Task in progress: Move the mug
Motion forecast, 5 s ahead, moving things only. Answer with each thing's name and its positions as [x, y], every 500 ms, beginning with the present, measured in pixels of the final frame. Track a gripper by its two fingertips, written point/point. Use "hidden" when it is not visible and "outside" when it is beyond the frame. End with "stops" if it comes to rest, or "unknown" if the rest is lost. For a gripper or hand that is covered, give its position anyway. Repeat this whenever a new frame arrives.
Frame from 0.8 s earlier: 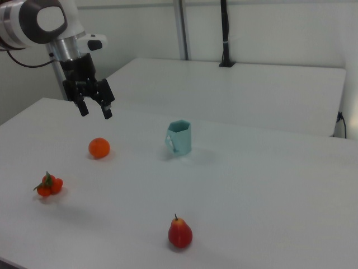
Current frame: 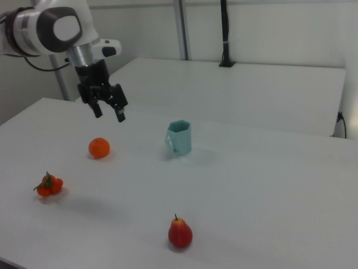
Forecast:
light blue hexagonal mug: [179, 138] [179, 138] [179, 138] [179, 137] [180, 137] [177, 134] [171, 129] [153, 148] [135, 171] [132, 174] [131, 176]
gripper: [122, 121]/[101, 117] [154, 128]/[134, 123] [177, 144]/[158, 138] [178, 151]/[165, 146] [176, 147]/[170, 145] [176, 145]/[171, 144] [168, 138]/[163, 136] [138, 166]/[133, 164] [127, 180]/[121, 177] [128, 186]/[111, 179] [124, 142]/[105, 137]

